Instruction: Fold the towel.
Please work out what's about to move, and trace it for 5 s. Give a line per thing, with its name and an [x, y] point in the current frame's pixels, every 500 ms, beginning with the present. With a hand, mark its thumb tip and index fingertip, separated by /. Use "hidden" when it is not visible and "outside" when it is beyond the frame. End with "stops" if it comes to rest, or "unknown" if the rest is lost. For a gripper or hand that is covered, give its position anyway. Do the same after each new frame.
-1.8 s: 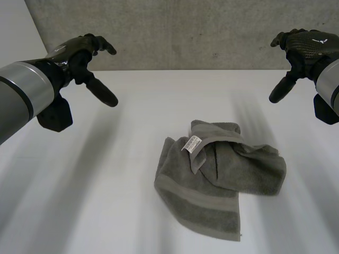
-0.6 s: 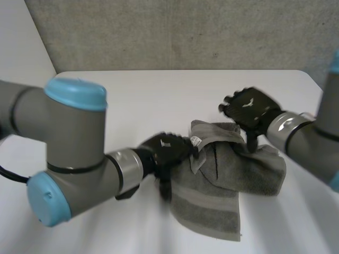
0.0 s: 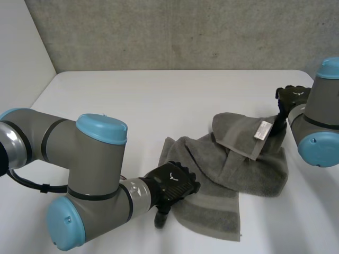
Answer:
gray towel: [224, 172] [228, 168] [217, 152] [215, 157] [215, 158] [214, 157] [210, 157] [207, 157] [207, 158] [205, 156] [206, 127]
left robot hand: [159, 225]/[197, 189] [169, 190]/[185, 176] [108, 128]/[115, 119] [122, 156]/[142, 116] [128, 195]/[153, 150] [128, 184]/[143, 164] [109, 155]/[117, 145] [95, 139]/[101, 130] [94, 141]/[99, 131] [94, 142]/[100, 132] [81, 99]/[89, 90]
right robot hand: [275, 133]/[278, 97] [269, 142]/[270, 105] [276, 132]/[269, 97] [283, 129]/[268, 85] [277, 159]/[259, 115] [274, 185]/[256, 139] [277, 202]/[255, 153] [278, 206]/[257, 167] [276, 203]/[258, 175] [276, 196]/[261, 175] [303, 109]/[291, 93]

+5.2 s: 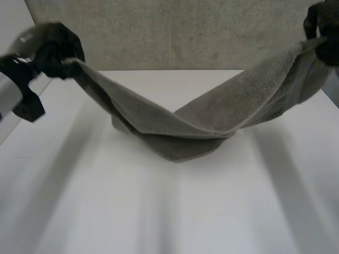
gray towel: [207, 108] [197, 114] [187, 121] [184, 127] [194, 136] [198, 141] [187, 144] [184, 144] [190, 141] [207, 112] [185, 60]
left robot hand: [73, 71]/[81, 61] [84, 93]/[91, 84] [95, 115]/[100, 107] [81, 126]/[87, 119] [50, 112]/[57, 105] [70, 114]/[80, 95] [113, 158]/[125, 119] [108, 175]/[119, 144] [96, 148]/[104, 137] [79, 108]/[90, 99] outside
right robot hand: [321, 53]/[310, 39] [294, 97]/[283, 83] [268, 142]/[255, 128] [274, 153]/[261, 140] [312, 125]/[298, 114] [296, 106]/[284, 96] [264, 124]/[251, 112] [264, 142]/[251, 129] [276, 133]/[262, 121] [310, 102]/[296, 89] outside

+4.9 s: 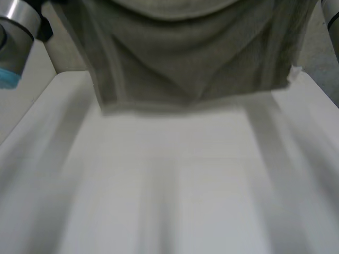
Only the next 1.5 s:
gray towel: [185, 45] [183, 118] [191, 143] [196, 159]
left robot hand: outside [94, 125]/[102, 115] [87, 132]/[94, 123] [83, 137]/[90, 128]
right robot hand: outside [264, 141]/[249, 127] [288, 137]/[273, 124] [302, 134]/[288, 122]

